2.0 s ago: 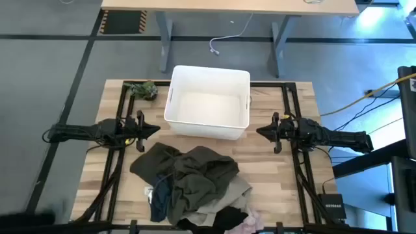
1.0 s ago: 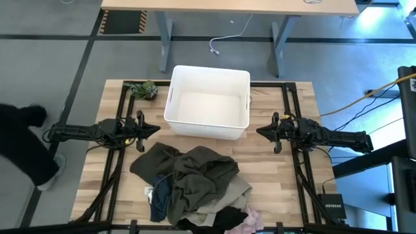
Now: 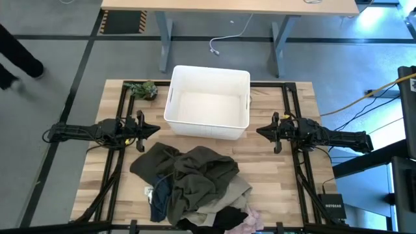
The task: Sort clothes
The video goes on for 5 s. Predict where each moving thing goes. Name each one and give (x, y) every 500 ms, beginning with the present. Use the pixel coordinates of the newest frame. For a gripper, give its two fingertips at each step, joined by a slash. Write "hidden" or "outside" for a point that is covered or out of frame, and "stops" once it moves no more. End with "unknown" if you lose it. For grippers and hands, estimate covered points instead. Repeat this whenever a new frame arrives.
left gripper: (160, 127)/(160, 129) (160, 127)/(160, 129) (160, 127)/(160, 129) (160, 126)/(160, 128) (160, 126)/(160, 128) (159, 125)/(159, 127) (159, 122)/(159, 124) (158, 121)/(159, 123) (158, 118)/(159, 120) stops
right gripper: (256, 129)/(256, 131) (256, 129)/(256, 131) (256, 130)/(256, 132) (249, 133)/(250, 138) (236, 138)/(240, 148) (223, 143)/(231, 159) (202, 162)/(209, 178) (190, 161)/(196, 175) (192, 168)/(194, 172) (190, 158)/(192, 161) (198, 139)/(199, 142)

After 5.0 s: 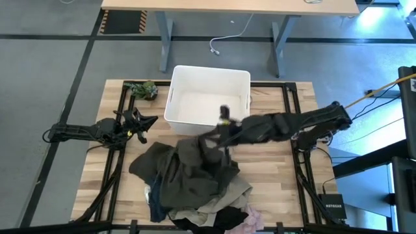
dark olive garment: (188, 169) (202, 146) (216, 123) (217, 123) (215, 128) (212, 134) (212, 135) (212, 135) (209, 135) (208, 134) (209, 130)
right gripper: (198, 139)/(199, 142) (211, 103)/(211, 106) (224, 67)/(224, 70) (235, 80)/(235, 87) (246, 105)/(246, 118) (257, 130)/(257, 148) (249, 135)/(249, 153) (238, 135)/(238, 152) (231, 140)/(232, 146) (233, 135)/(233, 139) (229, 104)/(228, 107)

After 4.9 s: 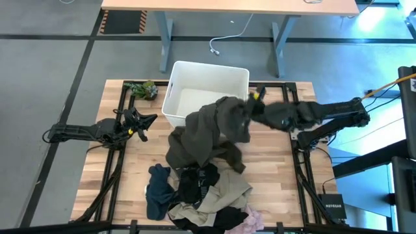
dark olive garment: (209, 131) (209, 127) (209, 125) (209, 125) (208, 129) (207, 130) (205, 129) (204, 127) (203, 117) (212, 92) (220, 73)
right gripper: (231, 110)/(231, 114) (218, 76)/(218, 79) (224, 74)/(222, 87) (224, 93)/(223, 110) (218, 141)/(220, 159) (213, 150)/(215, 164) (208, 149)/(209, 158) (204, 143)/(205, 147) (205, 116)/(204, 120) (214, 73)/(213, 77) (227, 47)/(225, 54)

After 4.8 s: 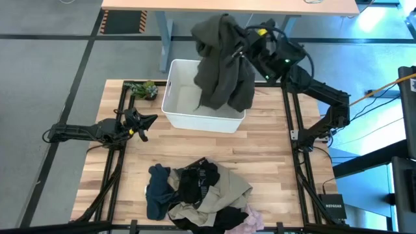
dark olive garment: (225, 65) (212, 86) (204, 99) stops
black garment with lettering: (197, 182) (197, 182) (197, 182) (197, 182) (197, 182) (196, 181) (197, 172) (201, 146) (207, 92) (215, 81) (219, 92)
right gripper: (228, 34)/(226, 37) (225, 66)/(223, 78) (220, 114)/(221, 132) (204, 162)/(210, 179) (189, 173)/(195, 186) (191, 174)/(194, 180) (194, 162)/(195, 165) (201, 127)/(202, 131) (216, 66)/(215, 69) (218, 64)/(217, 69) (221, 83)/(220, 95)

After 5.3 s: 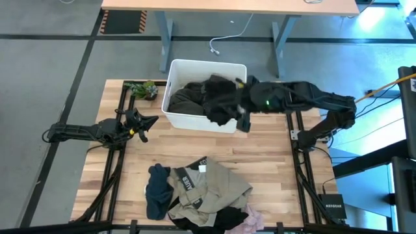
beige garment: (212, 192) (212, 192) (212, 192) (209, 191) (207, 187) (200, 183) (198, 120) (202, 114) (206, 108) (211, 102) (211, 102)
right gripper: (224, 95)/(222, 112) (219, 140)/(223, 157) (209, 183)/(219, 197) (206, 193)/(211, 199) (200, 187)/(202, 190) (196, 168)/(198, 172) (203, 94)/(203, 98) (209, 102)/(209, 109) (215, 109)/(215, 120) (220, 116)/(222, 132) (224, 126)/(225, 137)

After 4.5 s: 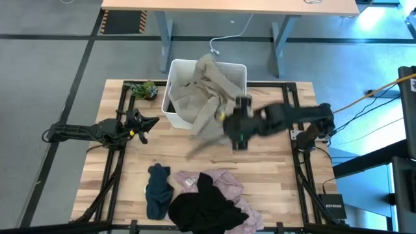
beige garment: (211, 102) (211, 102) (211, 102) (209, 103) (206, 92) (207, 80) (213, 88) stops
right gripper: (220, 116)/(222, 132) (224, 126)/(225, 137) (228, 135)/(229, 141) (225, 137)/(225, 140) (219, 104)/(218, 107) (228, 65)/(225, 71) (241, 68)/(236, 81) (235, 125)/(233, 139) (234, 186)/(239, 200) (231, 192)/(237, 205) (228, 198)/(235, 210)

